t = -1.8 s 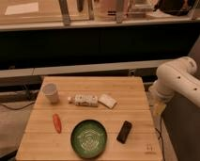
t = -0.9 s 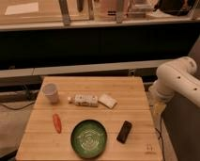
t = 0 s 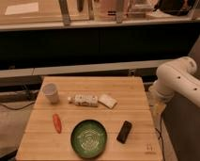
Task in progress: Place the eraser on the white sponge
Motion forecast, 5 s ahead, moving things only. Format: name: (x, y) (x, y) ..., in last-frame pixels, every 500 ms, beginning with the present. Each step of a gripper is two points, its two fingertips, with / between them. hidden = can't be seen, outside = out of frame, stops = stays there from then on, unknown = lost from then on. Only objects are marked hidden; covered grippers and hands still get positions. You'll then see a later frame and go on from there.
robot's right gripper: (154, 116)/(148, 94) (151, 120)/(145, 97) (147, 125)/(139, 102) (143, 128)/(133, 106) (139, 132)/(128, 110) (136, 135)/(123, 114) (133, 137)/(119, 117) (131, 138)/(117, 119) stops

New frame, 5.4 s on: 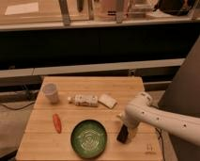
black eraser: (124, 132) (124, 132) (124, 132) (124, 132) (124, 132) (124, 132) (124, 132) (124, 132) (124, 130) (122, 126) (120, 119)
robot's right gripper: (131, 139)/(117, 119) (131, 139)/(117, 119) (131, 139)/(117, 119) (131, 139)/(117, 119) (131, 139)/(117, 119) (131, 139)/(116, 119) (129, 139)/(115, 120) (129, 140)/(115, 121) (125, 137)/(116, 124) (121, 132)/(118, 128) (118, 123)/(117, 122)

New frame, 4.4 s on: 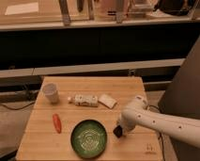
black eraser: (122, 127) (120, 121) (118, 114) (116, 108) (114, 104) (111, 101) (108, 99) (108, 96) (109, 94) stops
robot's right gripper: (122, 133)/(118, 128) (117, 124)/(116, 122) (115, 118)/(114, 116) (114, 112)/(113, 110) (111, 107)/(110, 105) (109, 104)/(108, 102) (107, 102)/(105, 101) (105, 100)/(104, 98) (107, 98)/(106, 96) stops

